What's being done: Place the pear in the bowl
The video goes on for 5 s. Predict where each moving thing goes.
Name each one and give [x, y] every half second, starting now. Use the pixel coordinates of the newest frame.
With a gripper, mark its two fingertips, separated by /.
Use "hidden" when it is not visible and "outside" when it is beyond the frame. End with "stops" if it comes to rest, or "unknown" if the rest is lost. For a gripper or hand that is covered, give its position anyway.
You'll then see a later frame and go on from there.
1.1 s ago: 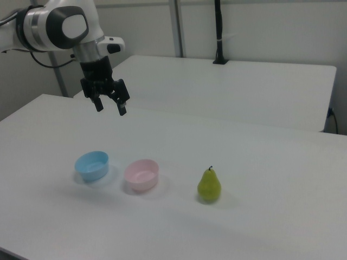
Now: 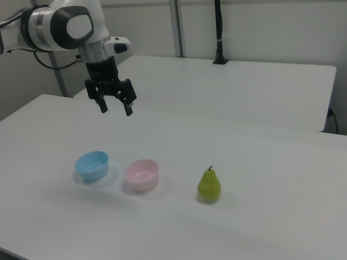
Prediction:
green pear: [209, 186] [209, 186] [209, 186] [209, 186] [210, 186] [210, 179] [210, 168] [207, 156] [171, 127] [147, 136] [135, 146]
gripper: [129, 113]/[106, 111] [161, 122]/[134, 119] [206, 148]/[179, 145] [220, 173]/[193, 170] [225, 185]/[198, 184] [223, 189]/[203, 188] [223, 188]/[203, 187] [220, 161]/[199, 161] [182, 132]/[163, 132] [147, 135]/[130, 134] [143, 154]/[127, 153]

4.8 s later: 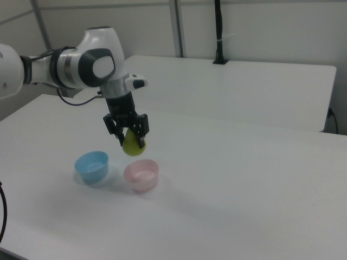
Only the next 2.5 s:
green pear: [133, 141] [136, 153] [139, 164] [141, 170] stops
gripper: [142, 145]/[125, 144] [145, 163]/[129, 162] [149, 171]/[133, 170] [152, 170]/[130, 169] [148, 143]/[125, 142] [135, 114]/[112, 113]

